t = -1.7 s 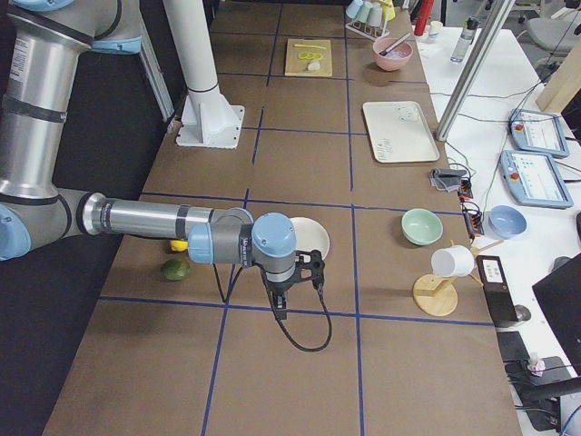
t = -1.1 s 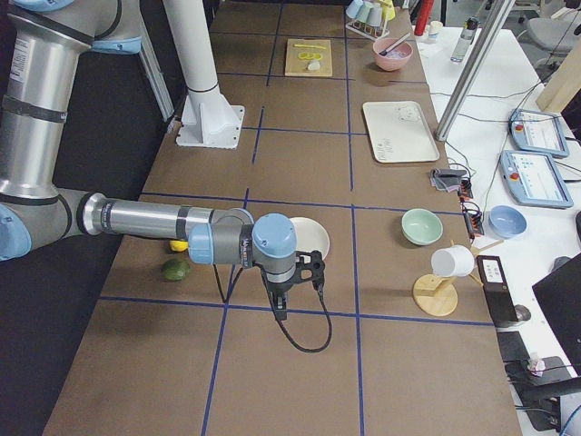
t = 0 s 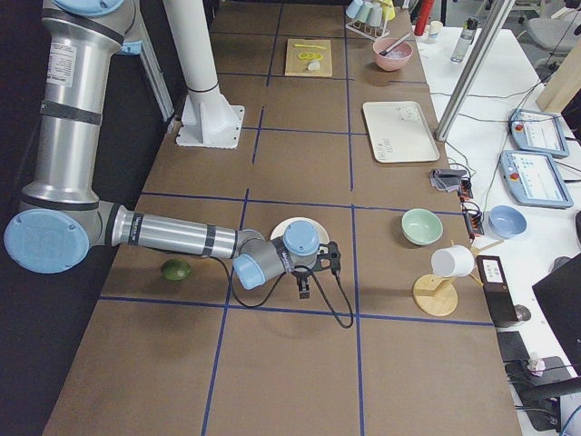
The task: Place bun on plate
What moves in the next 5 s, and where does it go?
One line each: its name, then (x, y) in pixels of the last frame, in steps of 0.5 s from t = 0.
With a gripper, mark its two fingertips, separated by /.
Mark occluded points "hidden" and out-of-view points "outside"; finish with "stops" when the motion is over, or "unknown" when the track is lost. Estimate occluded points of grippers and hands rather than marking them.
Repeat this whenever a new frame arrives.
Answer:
round cream plate: (300, 240) (301, 238) (302, 236) (303, 234) (316, 192) (320, 149) (316, 126) (311, 126) stops
robot's right gripper: (301, 263)/(303, 291) (299, 257)/(301, 283) (299, 265)/(300, 278) (308, 256)/(308, 257) (319, 215)/(319, 216) (322, 161)/(322, 163) (311, 139)/(311, 140) (306, 142)/(306, 143) (313, 137)/(310, 151) (331, 145)/(329, 164) (332, 188)/(337, 209)

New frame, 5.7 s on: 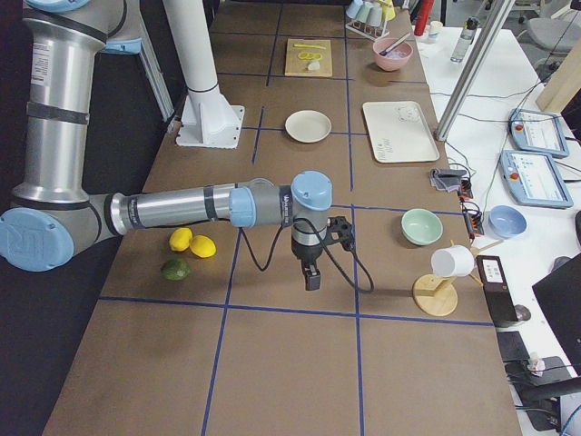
small white bun: (314, 65) (314, 65) (314, 65) (314, 65) (314, 65) (314, 65) (312, 77) (309, 89) (308, 100) (308, 111) (308, 122)
robot's left gripper: outside (334, 16)/(329, 24) (324, 41)/(324, 49) (315, 57)/(316, 66) (310, 63)/(311, 72) (310, 68)/(310, 71) (315, 70)/(315, 71) (307, 89)/(308, 90) (303, 119)/(304, 120) (304, 130)/(305, 134) (304, 123)/(308, 136)
robot's right gripper: (303, 258)/(312, 285) (291, 270)/(297, 300) (290, 272)/(295, 302) stops

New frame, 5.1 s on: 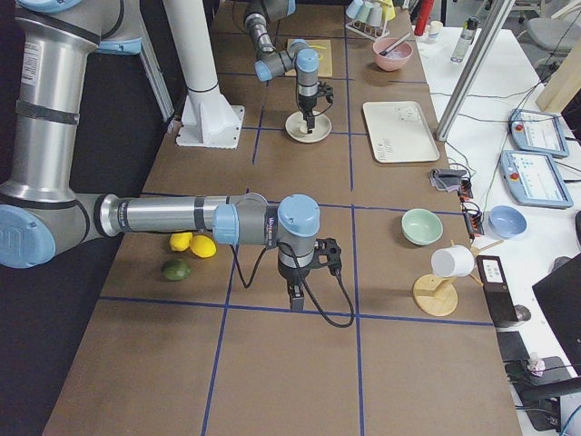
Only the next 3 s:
robot's left gripper: (304, 123)/(308, 135) (307, 114)/(310, 126) (315, 73)/(312, 84) (326, 26)/(320, 34) outside/(319, 7) outside/(315, 3) outside/(314, 2)

